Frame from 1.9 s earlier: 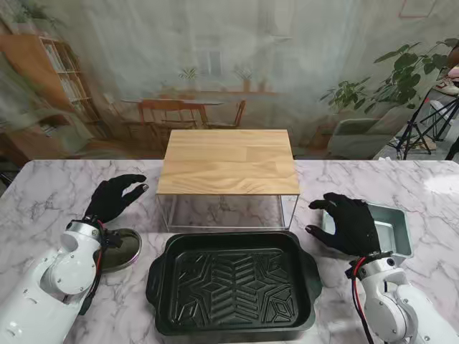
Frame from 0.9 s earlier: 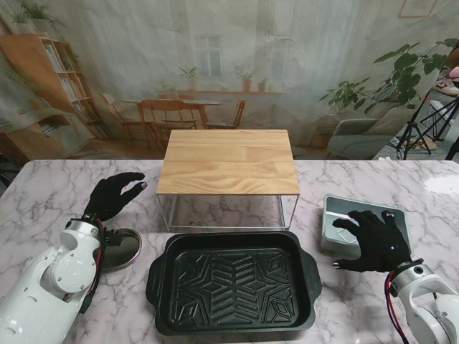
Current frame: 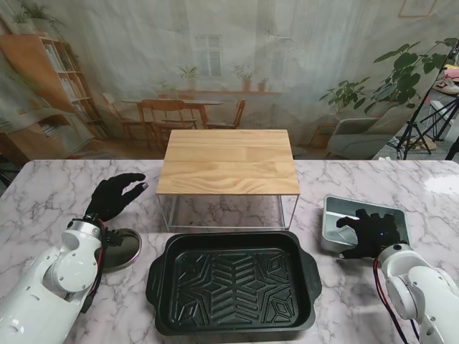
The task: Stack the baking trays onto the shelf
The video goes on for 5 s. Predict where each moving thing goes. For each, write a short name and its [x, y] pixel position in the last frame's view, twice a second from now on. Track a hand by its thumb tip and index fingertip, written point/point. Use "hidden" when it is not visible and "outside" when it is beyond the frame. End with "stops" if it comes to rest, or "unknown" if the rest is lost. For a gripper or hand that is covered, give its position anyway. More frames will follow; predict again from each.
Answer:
silver rectangular baking pan: [366, 229] [366, 229] [365, 223] [366, 221] [369, 223] [378, 217] [379, 218] [375, 225] [356, 243] [321, 261] [286, 266]
right robot hand: [341, 255]/[337, 224] [342, 257]/[336, 235] [346, 249]/[335, 231] [348, 247]/[337, 230] [350, 247]/[341, 230] [356, 241]/[350, 225] [357, 244]/[351, 229] [354, 255]/[349, 239] [337, 276]/[331, 261] [307, 291]/[298, 277] [276, 293]/[265, 279]

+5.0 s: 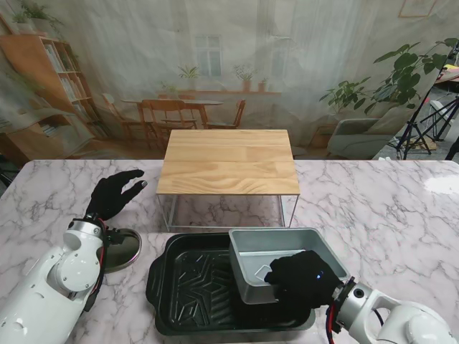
silver rectangular baking pan: [286, 266] [267, 272] [258, 269] [255, 267] stops
left robot hand: [146, 183]/[143, 173] [146, 183]/[143, 173] [146, 183]/[143, 173] [146, 183]/[143, 173] [146, 183]/[143, 173] [146, 183]/[143, 173] [146, 183]/[143, 173] [146, 185]/[143, 175] [130, 192]/[126, 178] [111, 227]/[117, 204] [115, 235]/[118, 219]
right robot hand: [276, 293]/[265, 279] [258, 295]/[246, 280] [248, 294]/[235, 279] [240, 294]/[232, 282] [234, 295]/[235, 283] [277, 267]/[278, 249] [323, 235]/[328, 220] [319, 227]/[324, 214] [321, 225]/[326, 212] stops

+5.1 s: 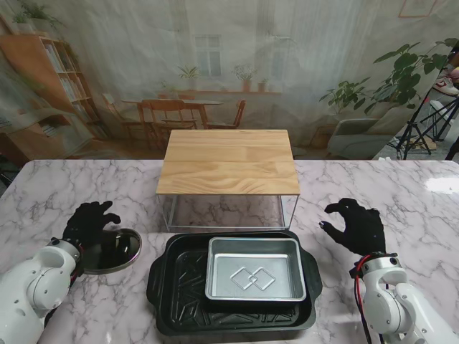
steel kidney-shaped tray: [108, 251] [108, 251] [108, 251] [108, 252] [111, 250] [116, 246] [116, 244] [112, 242] [109, 244] [109, 240] [104, 226]
left robot hand: [116, 235]/[119, 221] [115, 236]/[116, 219] [114, 240]/[114, 226] [113, 240]/[114, 227] [114, 235]/[116, 223] [115, 234]/[117, 220] [113, 232]/[115, 219] [107, 228]/[109, 216] [105, 232]/[107, 221] [104, 229]/[106, 217] [99, 213]/[100, 203]

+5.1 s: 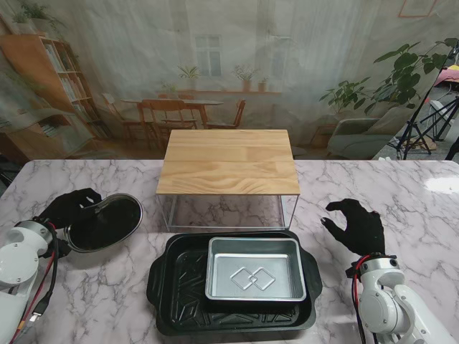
steel kidney-shaped tray: [103, 224] [88, 239] [119, 251] [151, 263] [190, 257] [220, 252] [243, 253] [251, 258] [255, 260] [253, 271] [253, 278]
left robot hand: [98, 210]/[99, 200] [85, 222]/[87, 211] [116, 233]/[118, 222] [148, 244]/[151, 233] [186, 239]/[189, 227] [216, 234]/[220, 224] [240, 235]/[244, 225] [249, 239]/[253, 229] [253, 240]/[257, 230] [246, 243]/[252, 230] [227, 236]/[233, 221]
right robot hand: [322, 220]/[327, 209] [323, 219]/[328, 208] [327, 219]/[332, 207] [330, 219]/[335, 207] [331, 218]/[336, 206] [332, 219]/[337, 206] [332, 219]/[337, 207] [329, 220]/[334, 208] stops

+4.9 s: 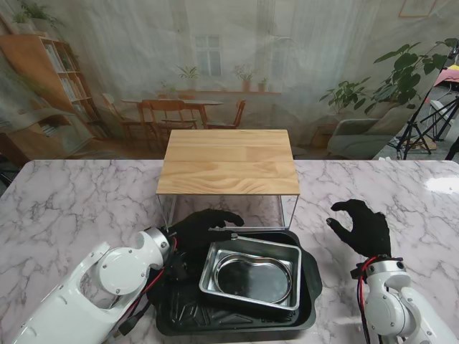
large black baking tray: [234, 283] [234, 283] [234, 283] [234, 283] [234, 283] [236, 282] [236, 282] [236, 282] [238, 281] [240, 283] [241, 289]
left robot hand: [236, 236]/[242, 223] [193, 238]/[197, 218] [174, 255]/[172, 232] [168, 266]/[161, 243] [178, 269]/[167, 247] [179, 267]/[170, 246] [179, 267]/[171, 246] [179, 267]/[171, 246] [179, 268]/[172, 246] [179, 268]/[173, 248] [179, 267]/[172, 250]
right robot hand: [328, 221]/[332, 209] [324, 228]/[330, 211] [323, 246]/[333, 220] [321, 258]/[332, 226] [316, 262]/[328, 229] [314, 263]/[325, 230] [310, 268]/[319, 237] [304, 269]/[309, 245] [302, 268]/[305, 245] [301, 268]/[304, 246] [304, 270]/[307, 250]

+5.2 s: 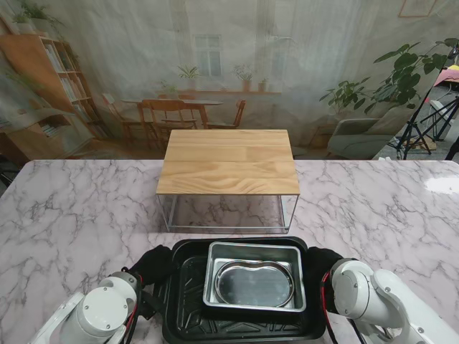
large black baking tray: [242, 291] [245, 285] [249, 276] [253, 265] [256, 253] [254, 235] [247, 215] [239, 196] [232, 182] [228, 171] [224, 163]
silver rectangular baking pan: [255, 277] [258, 272] [262, 263] [267, 253] [270, 242] [269, 229] [262, 221] [254, 210] [248, 193] [243, 180] [239, 170]
steel kidney-shaped tray: [255, 285] [258, 279] [262, 270] [267, 260] [270, 248] [268, 236] [261, 227] [252, 216] [247, 200] [243, 187] [239, 178]
left robot hand: [179, 267]/[171, 252] [179, 259]/[173, 242] [181, 246]/[174, 230] [183, 232]/[176, 217] [184, 218]/[176, 203] [182, 198]/[174, 183] [177, 177]/[169, 162] [172, 158]/[163, 143] [167, 147]/[156, 133] [162, 141]/[152, 126] [159, 138]/[148, 121]
right robot hand: [305, 271]/[308, 252] [311, 264]/[315, 245] [317, 251]/[322, 235] [325, 238]/[331, 223] [329, 224]/[336, 210] [329, 205]/[337, 191] [323, 185]/[330, 171] [313, 165]/[319, 151] [303, 148]/[310, 133] [293, 136]/[299, 119] [285, 129]/[293, 113]

